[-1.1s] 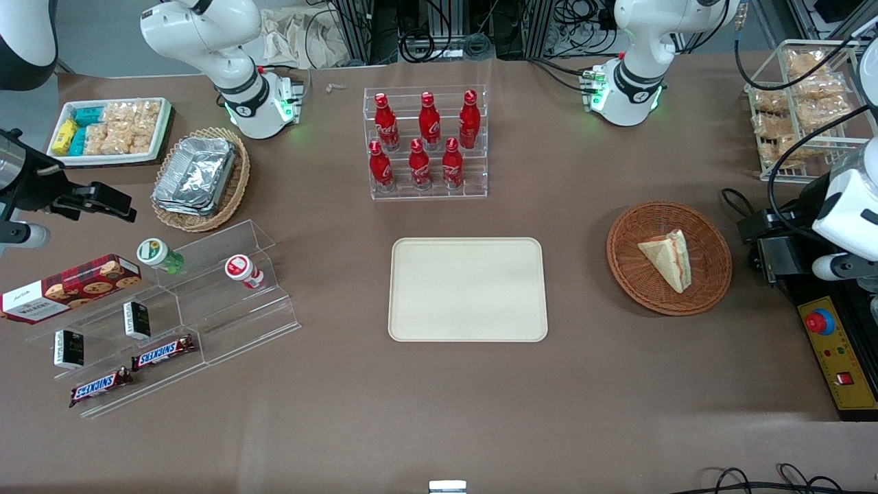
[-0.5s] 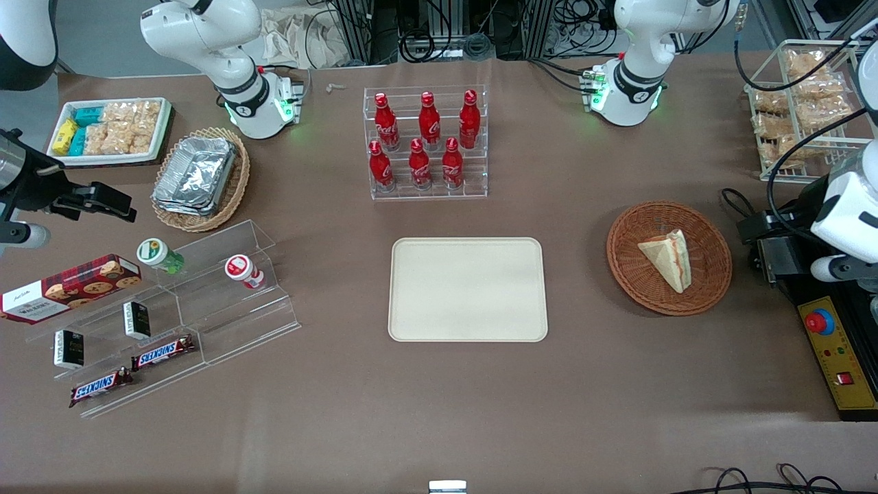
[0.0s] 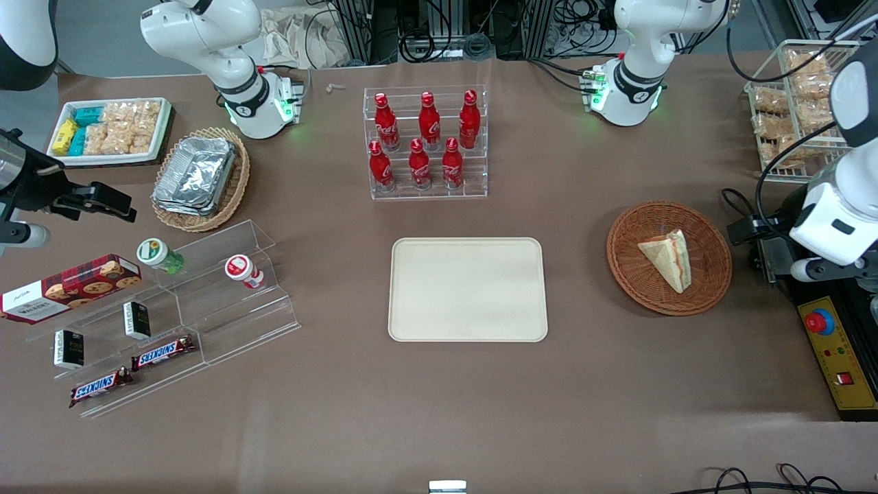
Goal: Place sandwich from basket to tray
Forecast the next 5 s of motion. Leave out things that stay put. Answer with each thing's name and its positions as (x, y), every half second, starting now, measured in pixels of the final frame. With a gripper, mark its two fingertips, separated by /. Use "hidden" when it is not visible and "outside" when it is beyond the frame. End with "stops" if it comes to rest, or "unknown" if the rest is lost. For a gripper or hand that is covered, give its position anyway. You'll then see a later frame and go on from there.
wrapped triangular sandwich: (668, 258) (668, 258) (668, 258) (668, 258) (668, 258) (668, 258) (672, 258) (692, 259) (724, 260) (687, 265) (625, 267)
gripper: (734, 242)/(790, 234) (710, 233)/(757, 226) (700, 244)/(741, 232) (672, 258)/(708, 242) (660, 260)/(693, 242) (656, 264)/(684, 247) (662, 260)/(673, 253) (692, 257)/(699, 253) (728, 257)/(735, 253) (689, 260)/(697, 257) (632, 261)/(639, 260)

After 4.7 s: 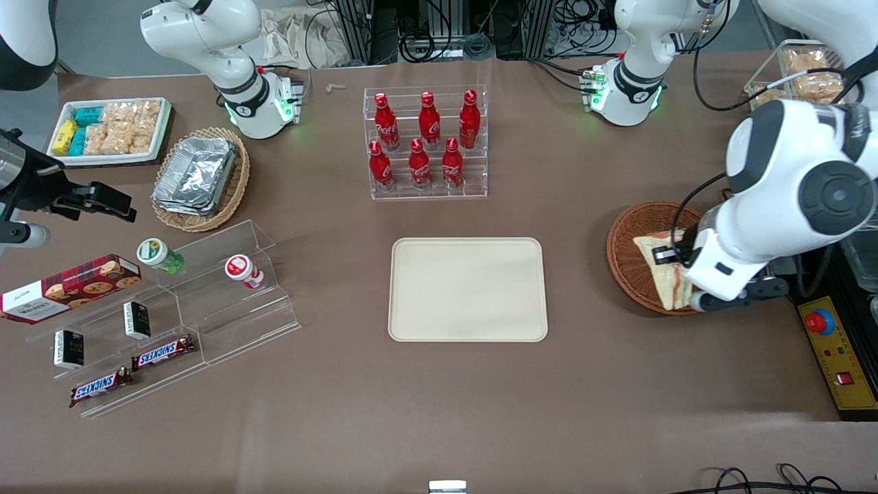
wrapped triangular sandwich: (667, 266) (601, 268) (561, 269) hidden hidden hidden (528, 296) stops
gripper: (668, 260)/(676, 258) (609, 266)/(616, 265) (548, 272)/(555, 272) (522, 283)/(528, 283) (523, 288)/(536, 288) (525, 300)/(563, 298) (616, 297)/(662, 296) (690, 296)/(737, 287) (727, 289)/(779, 281) (743, 280)/(797, 273) unknown

